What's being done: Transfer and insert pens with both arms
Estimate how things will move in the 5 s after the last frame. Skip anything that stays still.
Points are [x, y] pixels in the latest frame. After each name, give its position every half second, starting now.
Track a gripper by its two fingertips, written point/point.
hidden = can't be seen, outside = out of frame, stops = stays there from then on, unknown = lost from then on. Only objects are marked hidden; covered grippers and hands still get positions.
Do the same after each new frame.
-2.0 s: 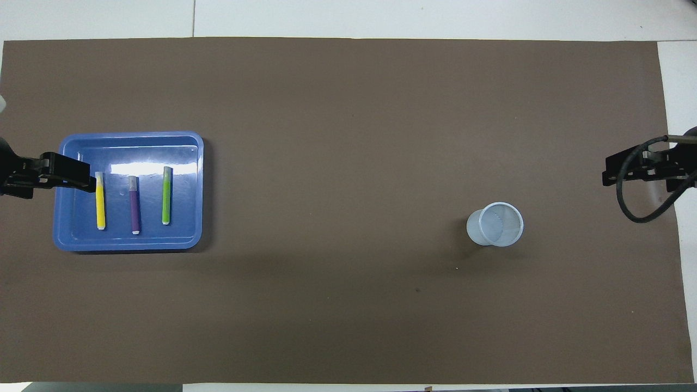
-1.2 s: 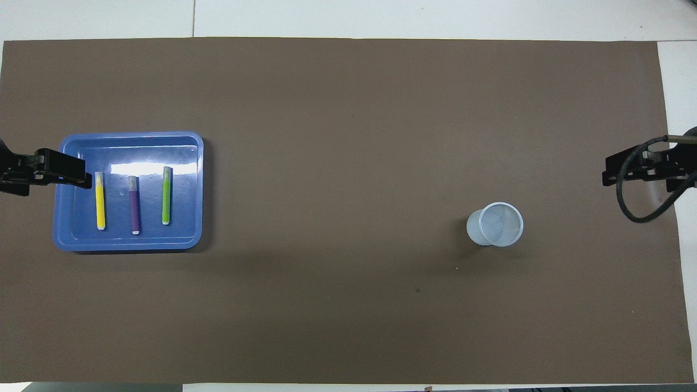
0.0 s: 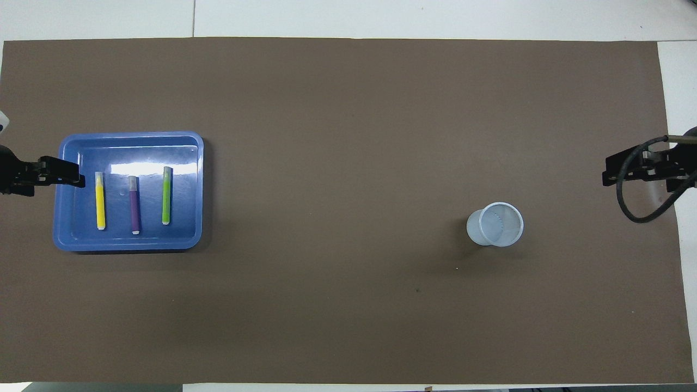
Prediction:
yellow pen: [100, 200] [100, 200] [100, 200] [100, 200] [99, 201] [94, 197] [119, 182] [168, 179] [231, 186] [274, 197] [289, 203]
robot's left gripper: [83, 183]/[35, 190] [111, 186]/[73, 191] [118, 191]/[85, 194] [113, 192]/[91, 194] [105, 193]/[98, 193] [103, 190]/[96, 191] [100, 167]/[93, 170] [166, 162]/[162, 170] [239, 175]/[236, 184] [274, 197]/[271, 207] [279, 200]/[277, 210]
robot's right gripper: [667, 186]/[606, 180] [667, 186]/[606, 180] [668, 185]/[607, 179] [635, 182]/[576, 182] [575, 173]/[528, 165] [492, 179]/[453, 157] [411, 188]/[373, 161] [382, 195]/[345, 163] [340, 197]/[301, 165] [308, 205]/[268, 180] [301, 201]/[267, 181]

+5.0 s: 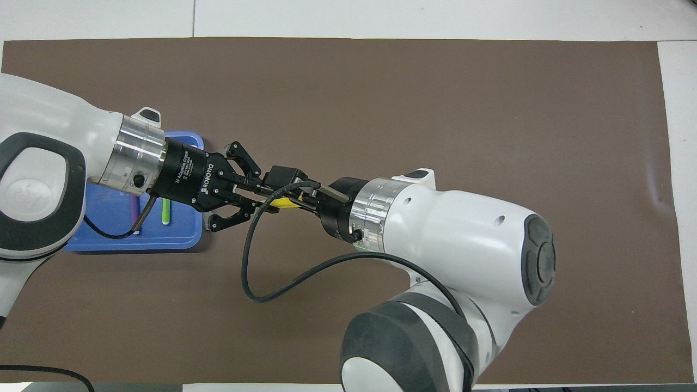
yellow pen: [289, 203] [289, 202] [289, 201] [286, 200] [294, 194] [393, 193] [496, 199] [523, 212] [506, 215] [504, 228] [504, 223]
robot's left gripper: [279, 200]/[277, 210] [278, 199]/[276, 209] [278, 199]/[276, 209] [275, 196]/[273, 206] [277, 190]/[272, 210] [265, 175]/[247, 227] [225, 180]/[193, 219] [154, 177]/[115, 197] [135, 179]/[94, 184] [144, 183]/[106, 189] [153, 197]/[117, 200]
robot's right gripper: [301, 201]/[267, 181] [308, 198]/[277, 181] [301, 197]/[279, 185] [298, 196]/[287, 190] [302, 192]/[294, 187] [413, 180]/[404, 179] [511, 184]/[502, 187] [525, 204]/[517, 206] [516, 204]/[508, 206] [528, 197]/[491, 207] [454, 187]/[413, 175]

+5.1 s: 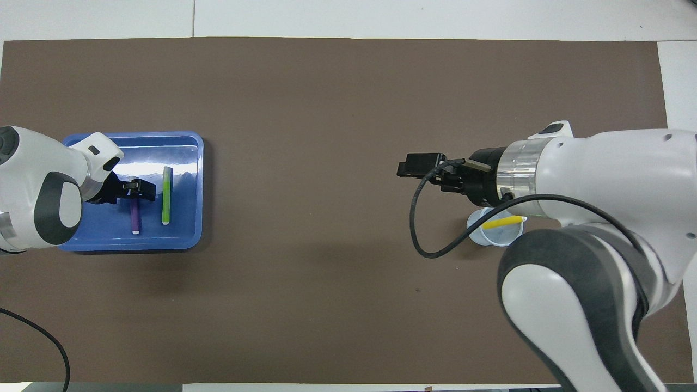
purple pen: [134, 205] [135, 205] [129, 201] [144, 187] [193, 182] [237, 186] [250, 190] [252, 192] [253, 192] [307, 192] [417, 194]
robot's left gripper: [154, 197]/[118, 200] [144, 199]/[132, 199] [139, 197]/[132, 197] [140, 174]/[133, 178] [203, 172]/[198, 180] [243, 182]/[241, 191] [252, 186]/[250, 195] [256, 188]/[254, 197] [255, 188]/[253, 197] [257, 181]/[253, 202] [236, 169]/[218, 219]
robot's right gripper: [439, 185]/[399, 171] [381, 183]/[343, 161] [351, 190]/[315, 164] [330, 201]/[292, 174] [319, 202]/[281, 176] [305, 204]/[264, 180] [300, 206]/[258, 185] [287, 196]/[260, 184] [278, 191]/[269, 187] [296, 187]/[288, 183] [436, 182]/[427, 183]

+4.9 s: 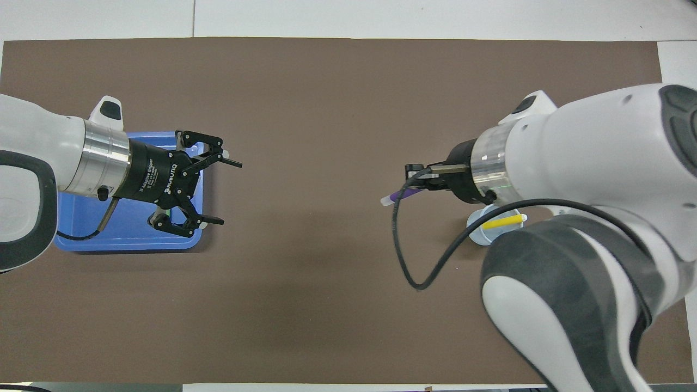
purple pen: [406, 193] [502, 203] [510, 216] [499, 220] [488, 223] hidden hidden hidden [487, 223] [487, 223] hidden
green pen: [167, 196] [167, 196] [167, 196] [167, 196] [167, 196] [167, 195] [167, 194] [177, 184] [215, 175] [244, 178] [257, 184]
robot's left gripper: [239, 168]/[223, 219] [197, 186]/[157, 212] [166, 187]/[124, 190] [177, 189]/[138, 188] [181, 191]/[146, 190] [176, 190]/[162, 190] [173, 190]/[166, 190] [173, 175]/[166, 178] [216, 169]/[212, 176] [252, 176]/[248, 185] [262, 179]/[259, 188]
robot's right gripper: [419, 183]/[409, 183] [508, 195]/[500, 198] [516, 212]/[508, 215] [523, 207]/[498, 218] [495, 189]/[452, 197] [396, 184]/[356, 164] [346, 201]/[305, 175] [336, 206]/[294, 180] [320, 212]/[278, 185] [314, 210]/[271, 183] [311, 202]/[268, 180]

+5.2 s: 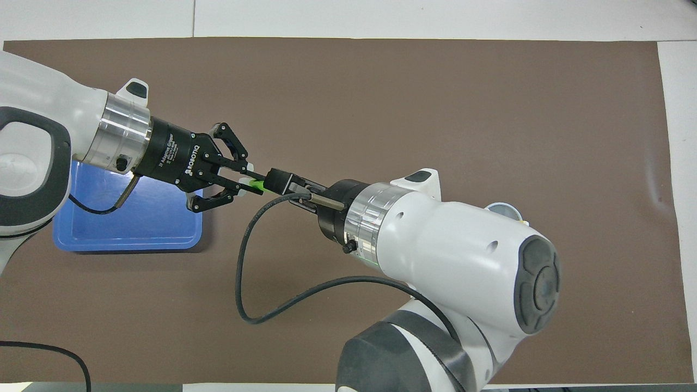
green pen: [262, 186] [270, 193] [271, 194] [270, 195] [270, 195] [305, 195] [412, 194] [518, 194] [510, 205] [502, 216] [496, 222]
robot's left gripper: [265, 182]/[262, 192] [272, 189]/[269, 198] [269, 189]/[266, 198] [270, 190]/[267, 199] [270, 189]/[267, 199] [276, 176]/[267, 205] [255, 155]/[234, 204] [202, 159]/[159, 185] [93, 187]/[31, 193] [79, 172]/[15, 177] [95, 175]/[35, 180]
robot's right gripper: [305, 196]/[270, 180] [296, 191]/[276, 182] [291, 184]/[290, 183] [299, 194]/[274, 183] [290, 193]/[281, 189] [304, 196]/[295, 193] [407, 186]/[398, 186] [522, 183]/[513, 188] [525, 203]/[517, 207] [523, 213]/[513, 217] [552, 190]/[506, 209]

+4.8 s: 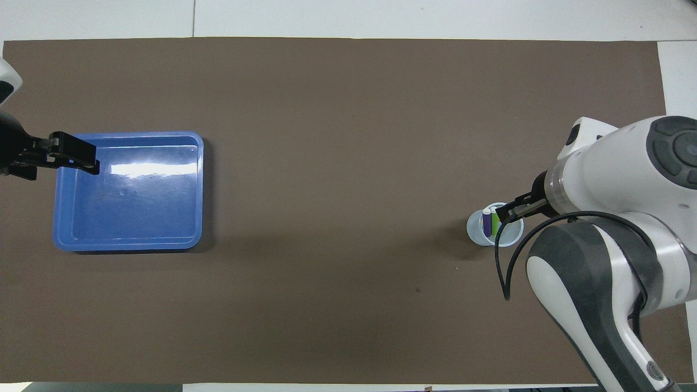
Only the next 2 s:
robot's left gripper: [96, 169]/[36, 174] [80, 192]/[17, 197] [85, 198]/[23, 203] stops
robot's right gripper: [536, 199]/[504, 213] [594, 188]/[540, 205] [692, 185]/[628, 194] [694, 176]/[630, 180] outside/[636, 179]

